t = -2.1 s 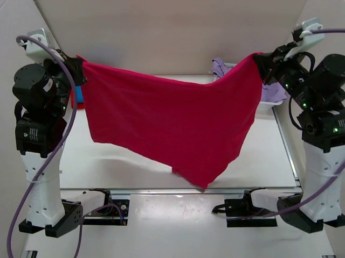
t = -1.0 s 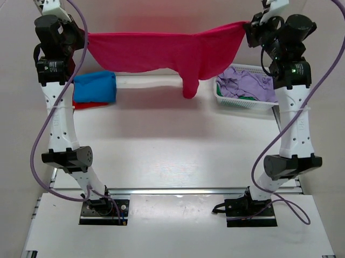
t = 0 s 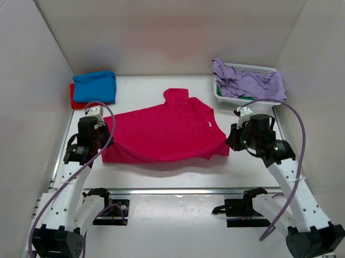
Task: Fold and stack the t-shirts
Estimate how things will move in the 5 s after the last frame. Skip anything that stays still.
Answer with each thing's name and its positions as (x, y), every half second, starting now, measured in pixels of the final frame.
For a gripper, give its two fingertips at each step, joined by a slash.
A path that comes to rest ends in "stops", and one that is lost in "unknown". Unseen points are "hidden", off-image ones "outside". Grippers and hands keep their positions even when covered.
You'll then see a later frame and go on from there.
crimson t-shirt: (168, 132) (164, 103) (166, 75) (179, 79) (171, 96) (163, 78) (164, 70) (163, 112) (167, 133) (166, 137) (164, 137)
robot's left gripper: (112, 135)/(112, 135) (105, 72)/(105, 72) (84, 30)/(84, 30) (72, 26)/(72, 26) (80, 34)/(80, 34) (85, 31)/(85, 31) (87, 57)/(87, 57) (108, 118)/(108, 118) (119, 148)/(119, 148) (119, 155)/(119, 155) (114, 160)/(114, 160)
robot's right gripper: (225, 142)/(225, 142) (217, 58)/(217, 58) (230, 35)/(230, 35) (291, 23)/(291, 23) (254, 23)/(254, 23) (235, 23)/(235, 23) (232, 52)/(232, 52) (224, 119)/(224, 119) (227, 149)/(227, 149) (225, 153)/(225, 153) (220, 139)/(220, 139)

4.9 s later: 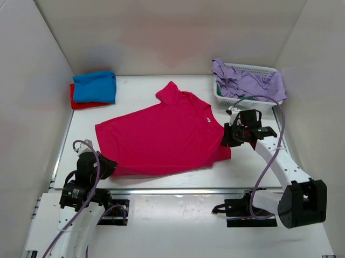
crimson t-shirt: (164, 137) (161, 135) (158, 133) stops
robot's left gripper: (116, 160)/(116, 160) (110, 160)/(110, 160) (106, 164)/(106, 164) (105, 168)/(105, 168) (98, 167)/(108, 156) (90, 145)/(99, 137) (92, 143)/(102, 136) (95, 135)/(105, 129) (113, 164)/(123, 159) (114, 174)/(124, 169) (115, 176)/(124, 171)
robot's right gripper: (221, 144)/(221, 144) (213, 129)/(213, 129) (208, 118)/(208, 118) (199, 112)/(199, 112) (192, 102)/(199, 99) (192, 81)/(197, 79) (189, 98)/(193, 96) (198, 110)/(203, 107) (214, 136)/(219, 134) (213, 133)/(216, 132) (212, 134)/(216, 133)

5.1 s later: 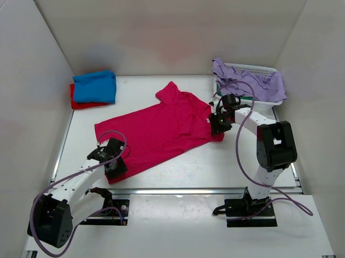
crimson t-shirt: (157, 133) (157, 133) (157, 133) (157, 133) (157, 133) (158, 134) (162, 136) (166, 139) (168, 142) stops
robot's left gripper: (115, 176)/(124, 171) (116, 176)/(124, 171) (116, 175)/(124, 171) (116, 175)/(123, 171) (116, 174)/(123, 170) (114, 175)/(123, 170) (113, 175)/(122, 171) (112, 169)/(121, 165) (107, 145)/(119, 139) (109, 127)/(118, 123) (110, 115)/(119, 112)
robot's right gripper: (212, 134)/(216, 133) (214, 130)/(214, 130) (208, 117)/(210, 116) (216, 133)/(223, 131) (215, 132)/(224, 130) (218, 136)/(219, 136) (221, 146)/(221, 146) (223, 159)/(223, 159) (223, 149)/(233, 149) (216, 119)/(225, 119) (216, 119)/(225, 119)

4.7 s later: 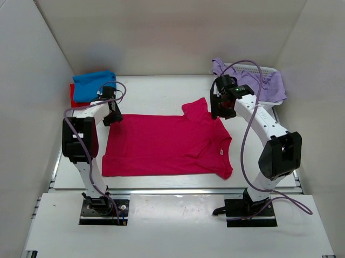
crimson t-shirt: (170, 144) (170, 144) (170, 144) (170, 144) (169, 145) (169, 145) (169, 144) (168, 147) (169, 151) stops
robot's left gripper: (110, 125)/(118, 122) (110, 116)/(119, 113) (116, 116)/(116, 116) (111, 115)/(111, 115) (112, 116)/(112, 116) (112, 117)/(112, 117) (106, 120)/(106, 120) (110, 126)/(110, 126) (106, 134)/(106, 134) (105, 141)/(105, 141) (107, 155)/(107, 155)
robot's right gripper: (216, 119)/(224, 118) (216, 120)/(224, 119) (210, 115)/(218, 114) (199, 99)/(206, 99) (201, 102)/(207, 101) (201, 100)/(201, 100) (202, 95)/(202, 95) (201, 109)/(201, 109) (212, 120)/(212, 120) (215, 131)/(215, 131) (217, 146)/(217, 146)

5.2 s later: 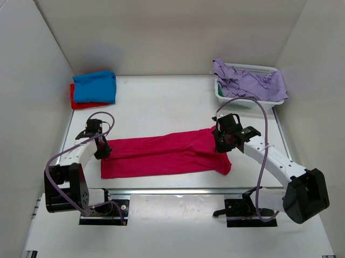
crimson t-shirt: (168, 154) (168, 155) (167, 155) (167, 155) (166, 154) (158, 142) (163, 138) (165, 139) stops
robot's left gripper: (107, 156)/(107, 156) (107, 156)/(107, 156) (101, 155)/(112, 150) (114, 146)/(121, 145) (120, 155)/(125, 154) (123, 156)/(128, 155) (141, 163)/(145, 162) (144, 162)/(148, 161) (157, 107)/(162, 106) (170, 105)/(175, 105) (169, 105)/(173, 104)
robot's right gripper: (216, 151)/(216, 151) (213, 158)/(213, 158) (212, 167)/(216, 166) (208, 151)/(212, 151) (208, 156)/(213, 155) (189, 123)/(193, 122) (180, 103)/(184, 103) (183, 95)/(189, 94) (186, 120)/(187, 120) (170, 162)/(171, 162) (165, 179)/(167, 178)

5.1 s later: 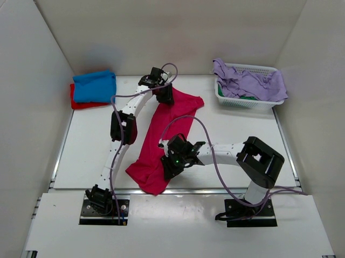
crimson t-shirt: (165, 140) (164, 136) (166, 130) (167, 130) (167, 130) (167, 130) (166, 131) (166, 132) (166, 128) (165, 125) (165, 123)
robot's left gripper: (168, 104)/(173, 104) (159, 98)/(164, 97) (153, 93)/(159, 91) (132, 113)/(141, 111) (139, 168)/(148, 167) (143, 172)/(153, 170) (151, 176)/(151, 176) (144, 187)/(144, 187) (145, 155)/(145, 155) (145, 139)/(145, 139) (147, 133)/(147, 133)
robot's right gripper: (166, 178)/(168, 177) (177, 168)/(179, 167) (180, 163)/(187, 158) (183, 158)/(194, 152) (190, 172)/(199, 171) (183, 175)/(191, 174) (184, 180)/(184, 180) (184, 188)/(184, 188) (185, 156)/(185, 156) (184, 142)/(184, 142) (184, 135)/(184, 135)

